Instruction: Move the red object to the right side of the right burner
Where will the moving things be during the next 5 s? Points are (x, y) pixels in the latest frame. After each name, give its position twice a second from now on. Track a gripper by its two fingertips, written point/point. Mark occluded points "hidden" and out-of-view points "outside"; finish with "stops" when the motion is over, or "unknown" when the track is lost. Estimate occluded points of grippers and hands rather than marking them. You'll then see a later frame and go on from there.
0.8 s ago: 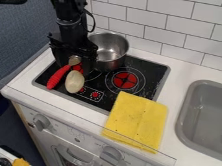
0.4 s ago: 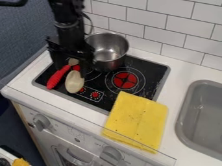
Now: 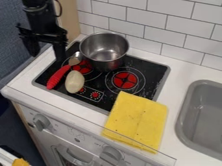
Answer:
red-handled spoon: (64, 71) (64, 71) (63, 71) (63, 71) (56, 61) (47, 48) (90, 50) (133, 51) (143, 64) (144, 75) (144, 75)
black robot gripper: (34, 56)/(61, 61) (32, 68)/(56, 73) (40, 73)/(59, 77) (47, 77)/(63, 80) (43, 68)/(57, 71) (35, 55)/(49, 57) (81, 55)/(96, 56) (123, 58)/(138, 60) (134, 71)/(148, 74) (134, 82)/(150, 86) (131, 81)/(153, 87)

